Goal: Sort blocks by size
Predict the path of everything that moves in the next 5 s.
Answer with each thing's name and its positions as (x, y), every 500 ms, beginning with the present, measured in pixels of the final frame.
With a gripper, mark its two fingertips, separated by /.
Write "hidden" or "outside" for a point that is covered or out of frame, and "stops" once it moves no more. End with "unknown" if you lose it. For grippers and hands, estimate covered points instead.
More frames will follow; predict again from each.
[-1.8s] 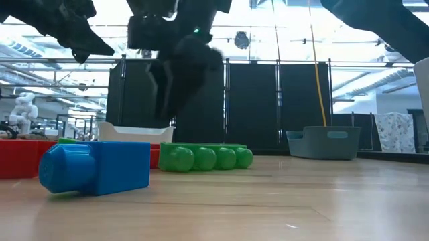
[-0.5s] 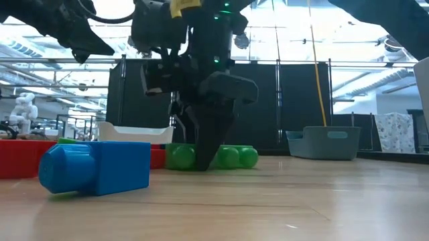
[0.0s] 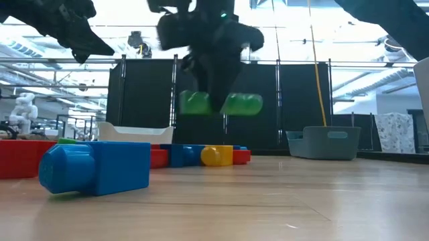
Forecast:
long green four-stud block: (221, 104) (279, 69) (296, 95) (314, 121) (324, 137) hidden hidden hidden hidden hidden hidden
yellow block: (217, 155) (217, 155) (217, 155) (217, 155) (217, 155) (217, 155) (217, 155) (210, 155) (212, 155) (215, 155) (219, 136)
robot's right gripper: (217, 101)/(210, 102) (270, 68)/(270, 68) (298, 99)/(303, 98) (310, 124)/(316, 122) (303, 122)/(315, 121) (248, 60)/(253, 68) (228, 100)/(220, 101) (220, 145)/(210, 140) (219, 138)/(207, 131) (218, 156)/(204, 147) (217, 157)/(212, 153)

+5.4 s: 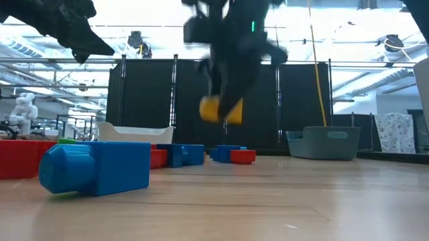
yellow block: (221, 110) (302, 28) hidden hidden hidden hidden hidden hidden hidden hidden hidden
robot's right gripper: (216, 106)/(211, 106) (304, 32)/(291, 39) outside outside outside outside outside outside (113, 14)/(96, 18) (101, 63)/(82, 67) (111, 83)/(89, 84)

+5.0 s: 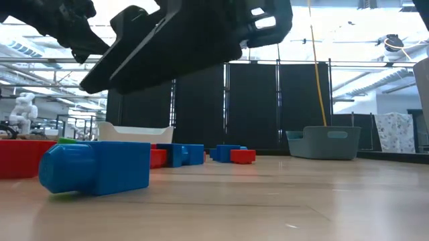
robot's right gripper: (111, 83)/(89, 84) (105, 128)/(86, 126) (111, 147)/(94, 145) (106, 160)/(98, 159) (139, 88)/(132, 90) outside/(275, 8) outside outside outside outside/(288, 3) (216, 85)/(212, 80)

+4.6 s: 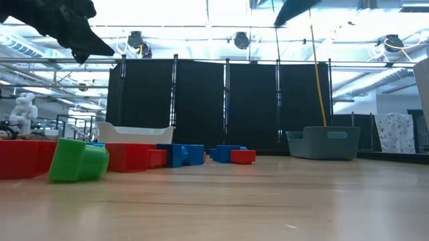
robot's right gripper: (271, 25)/(269, 27) (211, 103)/(204, 96) (195, 144)/(182, 131) (197, 157)/(185, 145) (193, 153)/(189, 147) (219, 126)/(212, 123) (319, 25)/(307, 33) outside outside outside outside

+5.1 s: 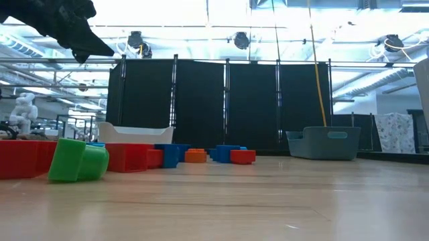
large red single-stud block: (125, 157) (125, 157) (125, 157) (125, 157) (126, 157) (129, 156) (143, 90) (149, 71) (123, 117) (141, 159) (137, 160)
small red brick: (152, 159) (152, 159) (152, 159) (152, 159) (154, 157) (156, 155) (171, 87) (180, 69) (157, 116) (170, 161) (168, 161)
green single-stud block: (78, 160) (78, 160) (78, 160) (78, 160) (80, 160) (82, 161) (60, 163) stops
robot's left gripper: (112, 54)/(112, 54) (112, 54)/(112, 54) (112, 54)/(112, 54) (112, 54)/(112, 54) (112, 54)/(112, 54) (112, 54)/(112, 54) (112, 54)/(112, 53) (129, 74)/(128, 73) (127, 73)/(126, 73) (126, 77)/(126, 76) (124, 83)/(124, 82)
robot's right gripper: outside (227, 15)/(237, 17) (133, 109)/(151, 101) (115, 121)/(146, 114) (119, 154)/(145, 145) (125, 152)/(135, 148) (154, 82)/(160, 76) (157, 65)/(164, 60) (133, 112)/(142, 108) (147, 162)/(159, 152) (133, 161)/(151, 148)

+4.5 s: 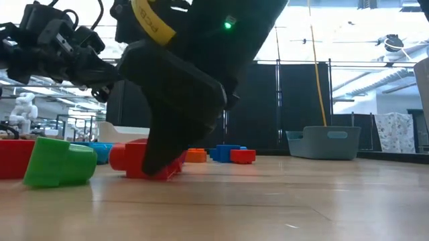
large red single-stud block: (141, 159) (137, 160) (133, 161) (129, 162) hidden hidden hidden hidden hidden hidden hidden
small red brick: (170, 161) (168, 161) (166, 162) (164, 162) stops
robot's left gripper: (126, 77)/(126, 76) (124, 83)/(124, 82) (124, 83)/(124, 83) (121, 91)/(121, 90) (120, 92)/(120, 92) (121, 93)/(121, 92) (120, 96)/(119, 96) (124, 100)/(123, 99) stops
robot's right gripper: (147, 162)/(159, 152) (133, 161)/(151, 148) (127, 142)/(149, 131) (119, 153)/(138, 143) (150, 117)/(157, 112) (360, 27)/(350, 29) outside outside outside outside (99, 54)/(137, 58)

